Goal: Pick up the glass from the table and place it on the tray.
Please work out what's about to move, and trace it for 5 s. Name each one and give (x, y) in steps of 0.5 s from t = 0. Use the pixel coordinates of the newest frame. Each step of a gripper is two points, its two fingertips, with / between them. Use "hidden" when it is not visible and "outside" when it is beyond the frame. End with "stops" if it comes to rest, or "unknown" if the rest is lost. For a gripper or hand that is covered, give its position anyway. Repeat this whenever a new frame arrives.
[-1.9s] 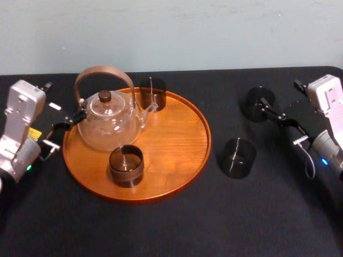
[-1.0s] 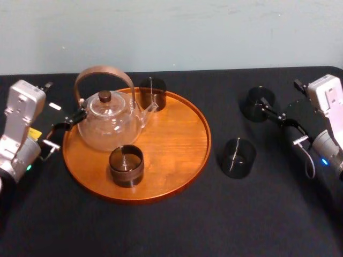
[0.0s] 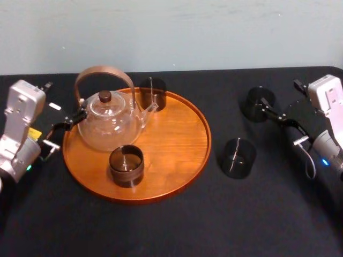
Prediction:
robot's right gripper: (265, 102)/(295, 87) (256, 120)/(285, 102) (245, 144)/(272, 124) (232, 164)/(257, 143) (233, 168)/(259, 148) (236, 171)/(261, 151) (238, 176)/(263, 158) (232, 171)/(256, 153) (223, 164)/(246, 146) (218, 162)/(240, 144) (219, 161)/(240, 145)

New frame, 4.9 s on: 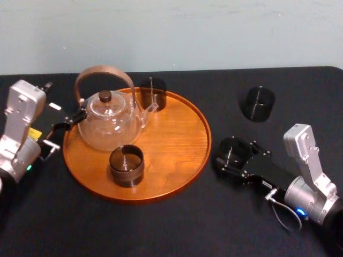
smoky glass cup: (234, 156) (234, 156) (235, 156) (231, 151) (228, 146) (208, 146) (188, 146) (173, 149) (167, 154) (164, 158) (164, 160)
robot's right gripper: (219, 161)/(240, 145) (220, 161)/(240, 145) (220, 162)/(240, 145) (219, 161)/(240, 144) (212, 153)/(232, 134) (192, 145)/(212, 125) (170, 150)/(189, 128) (159, 158)/(177, 135) (152, 163)/(169, 141) (150, 167)/(167, 144) (150, 170)/(167, 148)

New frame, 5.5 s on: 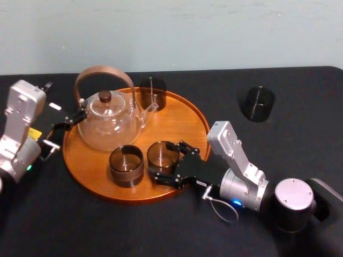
robot's right gripper: (150, 170)/(167, 148) (150, 171)/(168, 147) (155, 174)/(174, 150) (166, 184)/(185, 159) (201, 177)/(223, 155) (226, 166)/(250, 149) (249, 153)/(274, 138) (259, 130)/(285, 117) (261, 116)/(286, 106) (256, 109)/(281, 100) (249, 106)/(273, 97)

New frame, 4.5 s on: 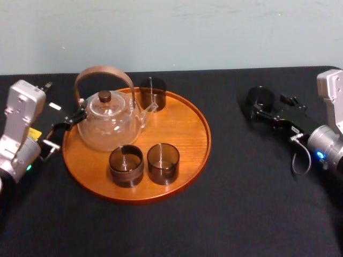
smoky glass cup: (259, 104) (259, 104) (258, 104) (258, 104) (258, 104) (258, 104) (257, 104) (254, 101) (229, 95) (203, 101) (186, 108)
robot's right gripper: (256, 109)/(281, 100) (249, 106)/(273, 97) (244, 103)/(268, 93) (245, 103)/(267, 94) (246, 102)/(267, 94) (246, 102)/(267, 94) (246, 102)/(267, 94) (242, 100)/(263, 91) (217, 95)/(238, 83) (188, 104)/(208, 90) (170, 110)/(189, 96)

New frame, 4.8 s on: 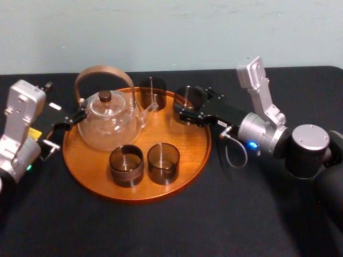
smoky glass cup: (188, 105) (183, 113) (180, 118) (179, 122) stops
robot's right gripper: (176, 108)/(195, 93) (168, 114)/(187, 99) (168, 122)/(186, 107) (167, 125)/(185, 111) (167, 126)/(185, 112) (168, 128)/(188, 113) (174, 134)/(194, 117) (186, 141)/(206, 124) (205, 136)/(227, 121) (230, 119)/(255, 106) (238, 115)/(264, 103)

